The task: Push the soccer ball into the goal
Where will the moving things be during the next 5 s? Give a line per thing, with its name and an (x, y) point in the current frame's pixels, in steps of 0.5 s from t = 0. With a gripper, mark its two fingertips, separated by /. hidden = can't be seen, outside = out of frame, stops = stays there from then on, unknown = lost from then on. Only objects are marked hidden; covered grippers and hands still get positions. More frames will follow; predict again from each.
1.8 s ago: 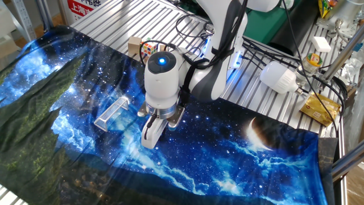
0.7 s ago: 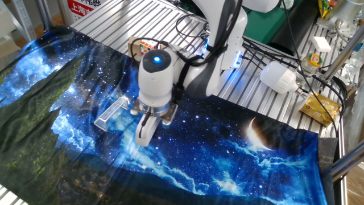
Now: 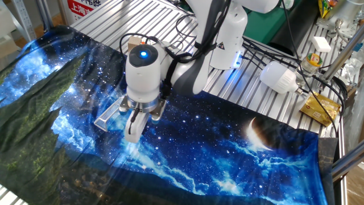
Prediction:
gripper: (142, 133)/(142, 133) (140, 133)/(140, 133) (134, 134)/(134, 134) (132, 135)/(132, 135) (131, 135)/(131, 135) (130, 135)/(130, 135) (124, 135)/(124, 135) (122, 136)/(122, 136) (121, 139)/(121, 139) (118, 139)/(118, 139) (118, 134)/(118, 134)

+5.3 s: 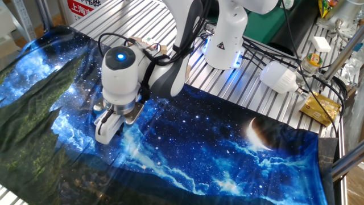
gripper: (120, 134)/(120, 134) (126, 133)/(126, 133) (128, 132)/(128, 132) (129, 132)/(129, 132) (129, 132)/(129, 132) (127, 129)/(127, 129) (126, 128)/(126, 128) (119, 122)/(119, 122) (117, 120)/(117, 120) (118, 121)/(118, 121) (125, 122)/(125, 122)

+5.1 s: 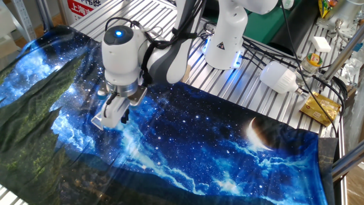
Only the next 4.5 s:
gripper: (126, 122)/(126, 122) (133, 125)/(133, 125) (134, 127)/(134, 127) (133, 127)/(133, 127) (133, 127)/(133, 127) (138, 127)/(138, 127) (143, 127)/(143, 127) (157, 129)/(157, 129) (174, 127)/(174, 127) (184, 122)/(184, 122)

